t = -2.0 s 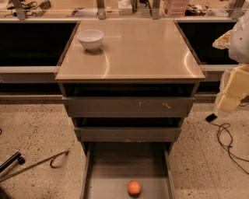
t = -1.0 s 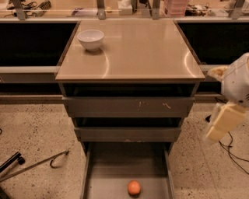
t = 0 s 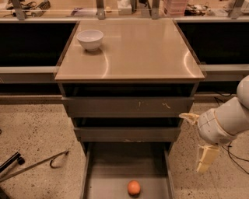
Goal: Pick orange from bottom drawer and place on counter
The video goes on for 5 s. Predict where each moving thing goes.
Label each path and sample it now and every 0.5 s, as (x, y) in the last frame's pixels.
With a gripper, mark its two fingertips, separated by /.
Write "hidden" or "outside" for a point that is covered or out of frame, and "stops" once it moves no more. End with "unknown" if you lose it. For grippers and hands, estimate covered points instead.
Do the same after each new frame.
robot gripper with yellow fingers: (179, 115)/(199, 172) (177, 117)/(195, 175) (170, 130)/(187, 189) (160, 142)/(178, 194) (154, 140)/(172, 185) (154, 141)/(173, 186) (151, 143)/(169, 187) (143, 149)/(161, 189) (138, 156)/(155, 194) (133, 161)/(151, 197) (131, 162)/(150, 197)

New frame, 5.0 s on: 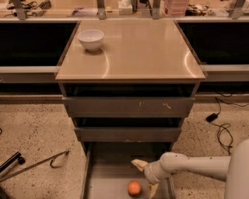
robot gripper with yellow fingers: (131, 162)/(150, 197) (130, 163)/(148, 197) (126, 166)/(144, 197) (123, 169)/(142, 197) (122, 173)/(141, 197) (122, 172)/(142, 197) (124, 170)/(144, 197) (124, 169)/(143, 197) (121, 172)/(141, 197) (119, 176)/(138, 197) (119, 177)/(137, 197)

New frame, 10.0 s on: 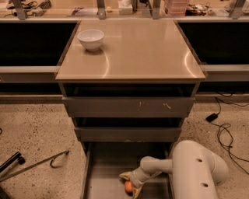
orange: (131, 186) (129, 185) (132, 182) (138, 178) (141, 171) (142, 168) (143, 157) (149, 148) (154, 139) (156, 114) (158, 90)
robot gripper with yellow fingers: (119, 176)/(134, 197) (121, 179)/(131, 197) (124, 178)/(134, 193) (129, 173)/(140, 188) (131, 166)/(144, 182) (132, 163)/(144, 179) (133, 152)/(143, 168) (138, 143)/(148, 159) (142, 133)/(152, 151) (144, 109)/(153, 127) (146, 84)/(153, 103)

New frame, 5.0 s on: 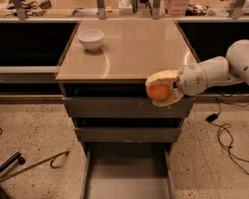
orange: (158, 90) (160, 69) (165, 63) (163, 51) (156, 40) (154, 32) (154, 29) (153, 38) (149, 43) (147, 46) (149, 50)
robot gripper with yellow fingers: (146, 84)/(153, 103) (148, 62)/(154, 83) (153, 55)/(158, 77) (151, 44)/(157, 65) (144, 34)/(151, 53) (142, 27)/(151, 45) (142, 26)/(153, 42) (140, 38)/(153, 51) (136, 44)/(150, 55) (134, 47)/(149, 57) (136, 51)/(151, 61)

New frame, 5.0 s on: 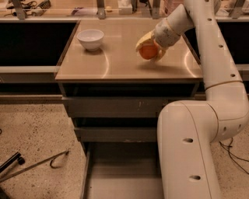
orange: (149, 50) (149, 52) (149, 54) (129, 55) (69, 56) stops
robot gripper with yellow fingers: (136, 51)/(151, 61) (136, 51)/(149, 63) (137, 52)/(148, 65) (136, 49)/(149, 67) (131, 37)/(156, 69) stops

